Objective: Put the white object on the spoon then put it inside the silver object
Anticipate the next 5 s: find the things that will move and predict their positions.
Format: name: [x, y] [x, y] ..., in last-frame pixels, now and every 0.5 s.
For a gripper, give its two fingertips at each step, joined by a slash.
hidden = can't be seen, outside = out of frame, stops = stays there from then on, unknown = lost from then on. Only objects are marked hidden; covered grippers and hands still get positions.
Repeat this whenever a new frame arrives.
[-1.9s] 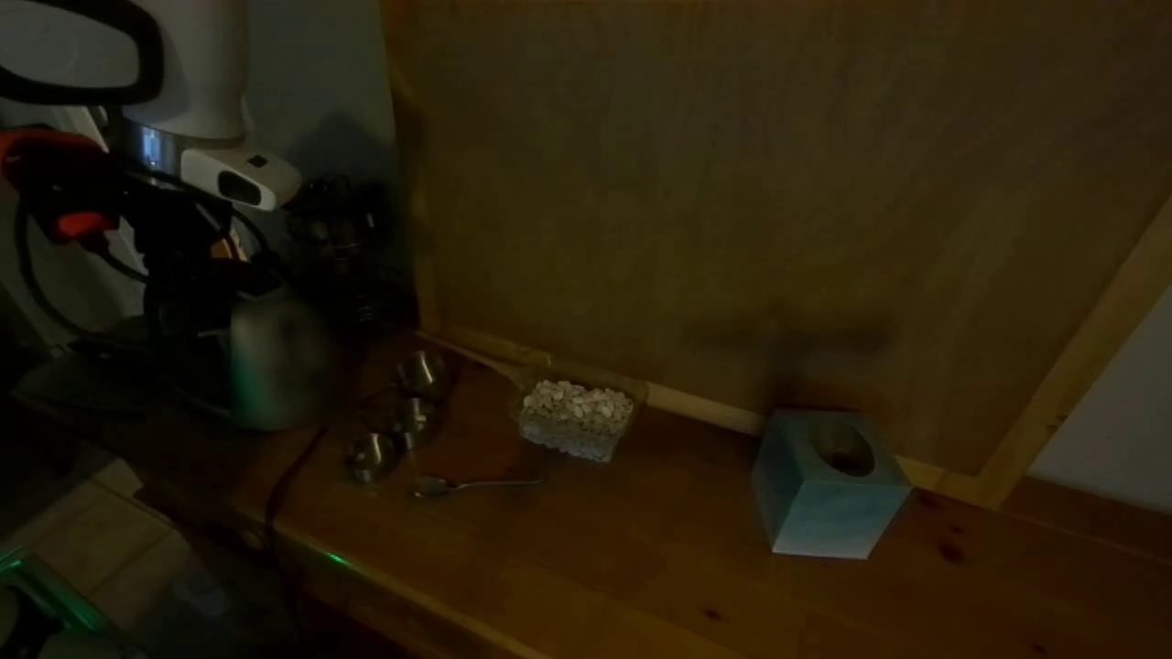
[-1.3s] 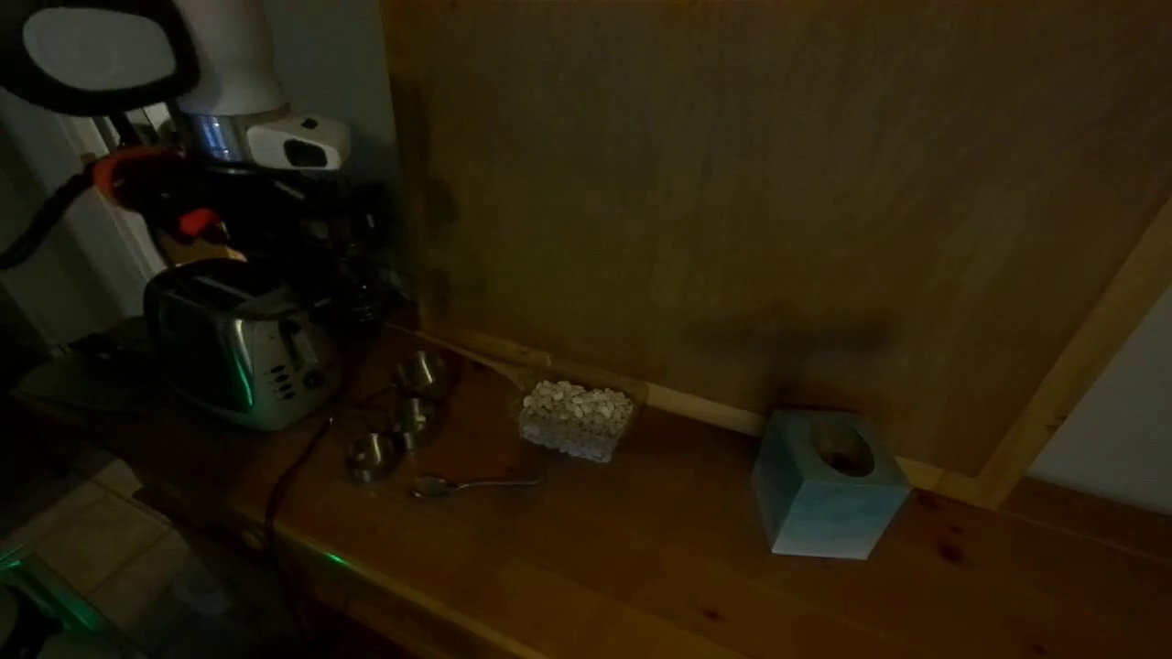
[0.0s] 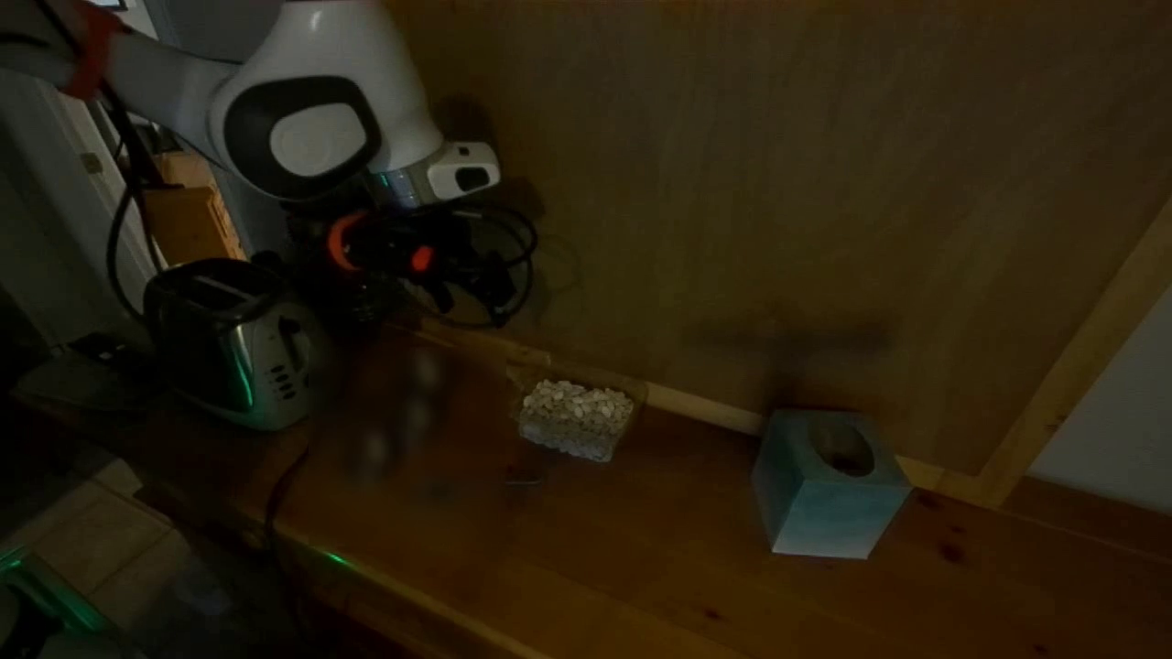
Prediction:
gripper: [501, 323]/[451, 310] [561, 362]/[511, 348] [575, 400]/[538, 389] [583, 420]/[535, 403] [570, 425]/[547, 417] [557, 425]/[557, 425] [569, 423]/[553, 416] [568, 425]/[554, 419] [564, 420]/[563, 420] [571, 397]/[570, 396] [552, 384]/[550, 384]

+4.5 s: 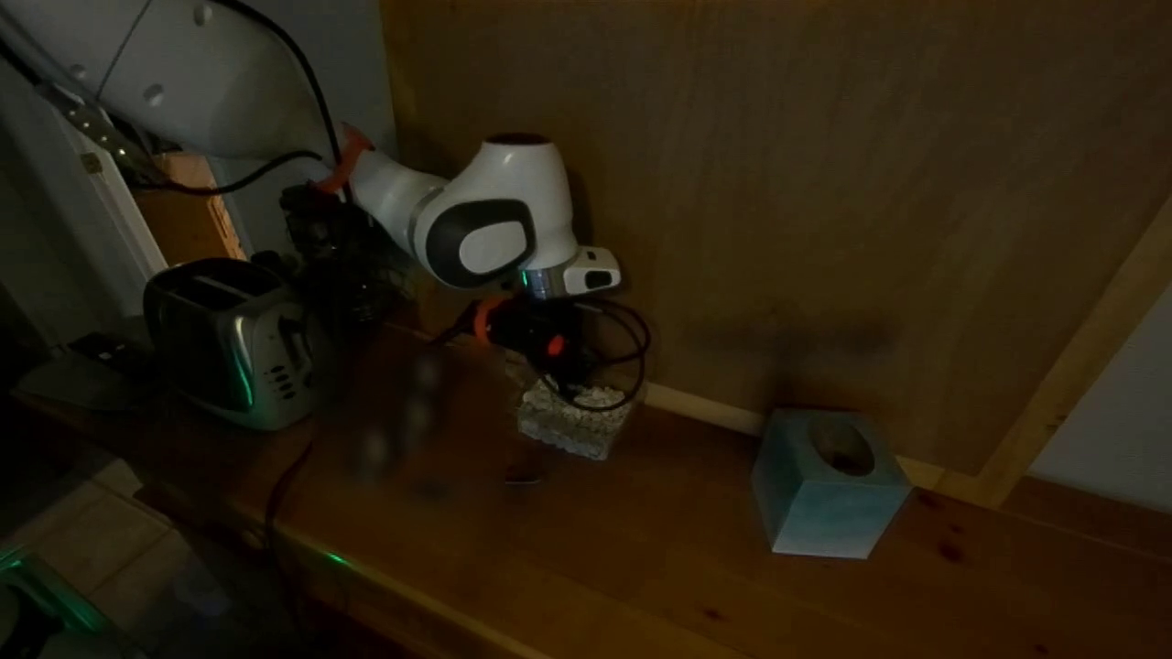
white cereal pieces: [568, 406] [549, 386] [496, 416] [465, 438] [453, 446] [437, 456] [423, 465] [427, 476] [428, 485] stops
gripper: [571, 399]/[569, 399] [554, 384]/[553, 383] [497, 410]/[496, 409] [455, 443]/[454, 442] [455, 442]/[454, 441] [433, 455]/[432, 454] [421, 459]/[421, 458] [427, 470]/[426, 469] [424, 482]/[424, 481] stops

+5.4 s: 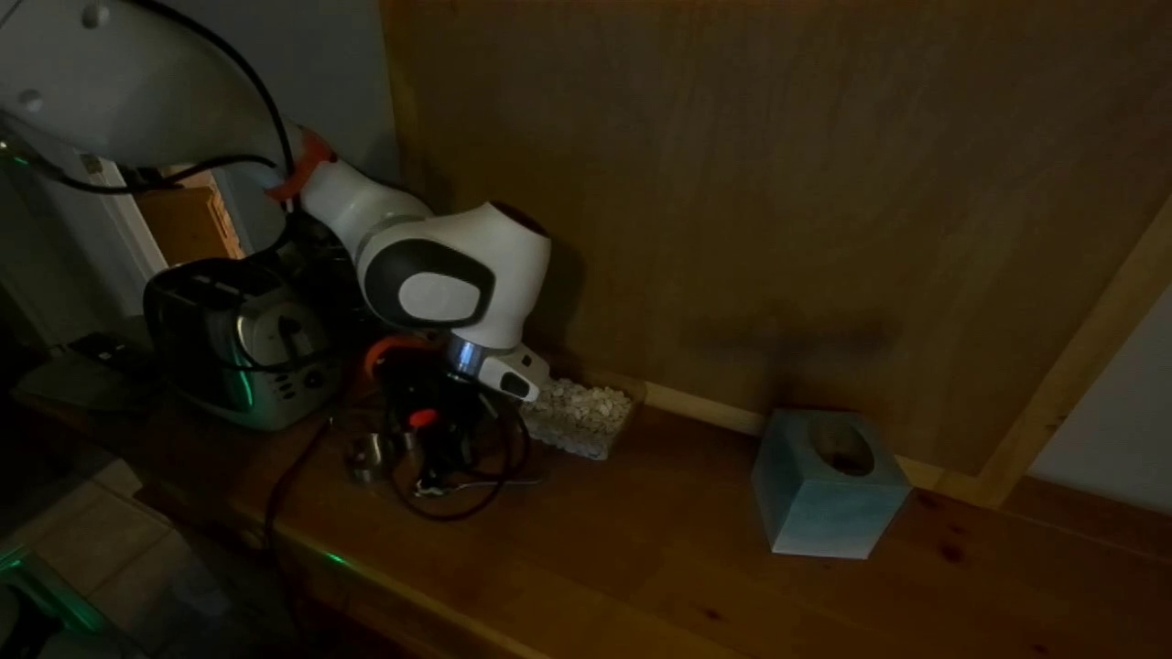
white cereal pieces: [430, 489] [434, 487] [434, 487] [434, 487] [434, 487] [434, 487] [435, 488] [436, 494] [438, 498] [426, 486] [399, 466]
metal spoon: [461, 485] [461, 485] [461, 485] [461, 485] [461, 485] [461, 485] [461, 486] [461, 489] [461, 491] [451, 479] [425, 459]
gripper: [429, 485]/[429, 484] [435, 497]/[423, 474] [459, 498]/[435, 453] [478, 489]/[464, 461] [492, 493]/[477, 458] [489, 497]/[481, 473] [488, 502]/[480, 479] [486, 492]/[485, 488] [486, 492]/[485, 488] [481, 481]/[480, 477] [443, 454]/[441, 450]

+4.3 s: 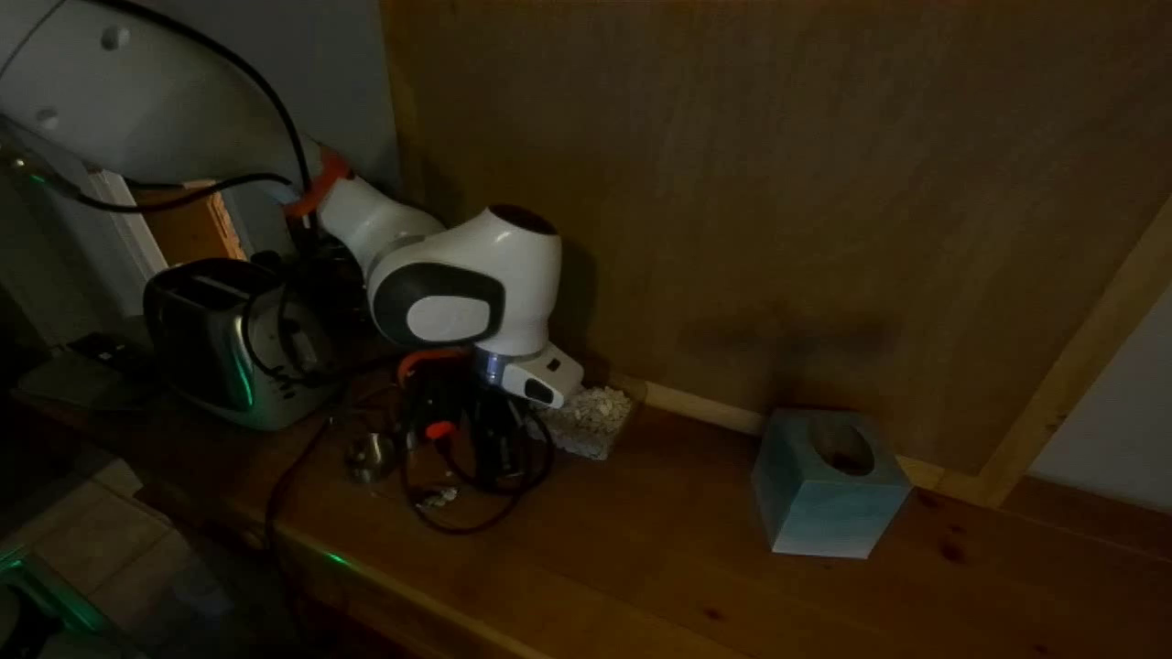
white cereal pieces: [438, 496] [414, 475] [382, 455] [355, 438] [344, 430] [354, 427] [361, 424] [374, 429] stops
metal spoon: [461, 489] [439, 468] [408, 448] [380, 430] [370, 423] [377, 419] [383, 413] [393, 416] stops
gripper: [486, 488]/[484, 484] [463, 468]/[462, 464] [426, 442]/[425, 438] [401, 431]/[399, 428] [394, 418]/[391, 415] [397, 412]/[394, 409] [402, 406]/[398, 402] [413, 405]/[409, 402] [413, 409]/[410, 406] [415, 406]/[411, 403] [403, 411]/[399, 408]

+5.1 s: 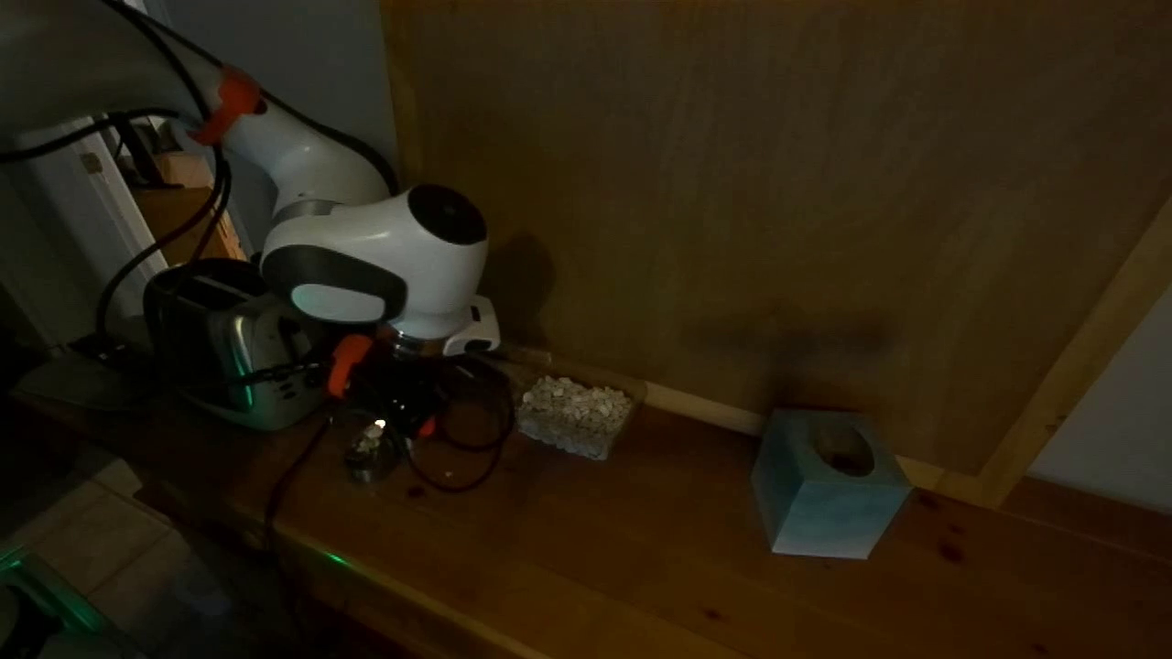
white cereal pieces: [372, 436] [363, 434] [361, 436] [355, 437] [357, 434] [347, 427] [357, 430] [368, 434] [366, 437] stops
gripper: [399, 410]/[395, 407] [390, 408]/[386, 405] [388, 408]/[384, 405] [386, 407]/[381, 404] [387, 404]/[383, 401] [377, 399]/[373, 396] [386, 395]/[382, 392] [403, 400]/[399, 397] [384, 402]/[380, 399] stops

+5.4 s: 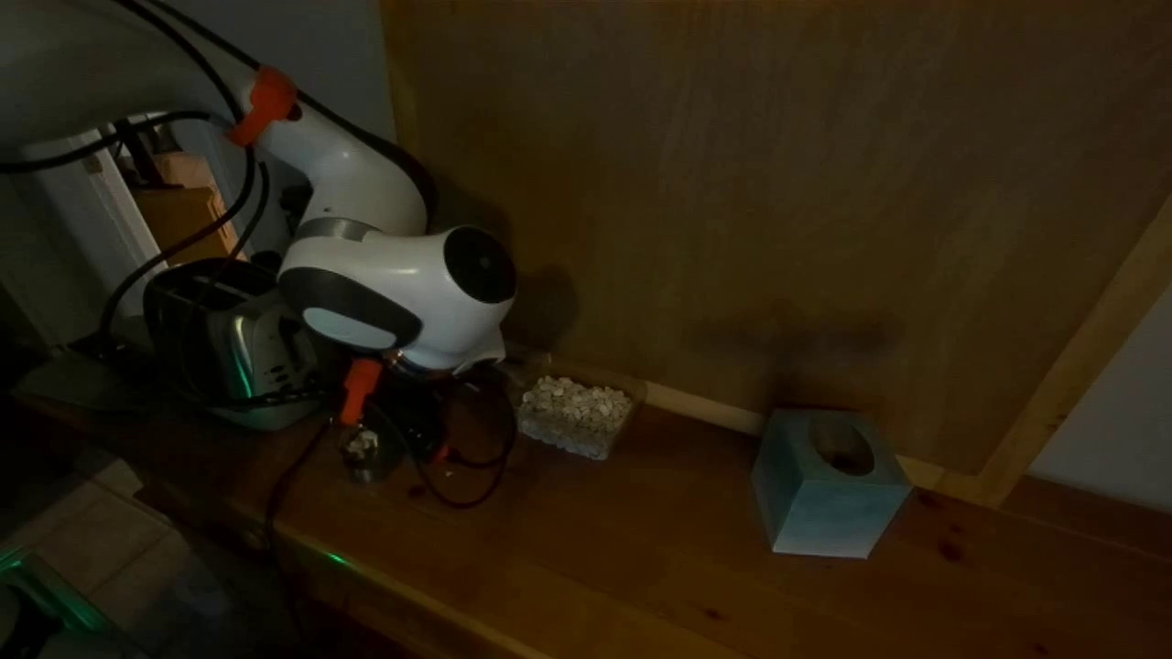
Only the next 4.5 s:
metal spoon: [383, 425] [381, 423] [381, 421] [387, 418] [400, 416] [410, 433] [420, 450] [439, 468] [460, 482] [470, 494]
gripper: [385, 403]/[381, 401] [389, 405]/[385, 403] [385, 401]/[380, 398] [386, 395]/[381, 392] [413, 394]/[409, 391] [438, 414]/[435, 411] [449, 440]/[446, 437] [468, 462]/[465, 458] [486, 479]/[484, 475] [495, 490]/[493, 486]

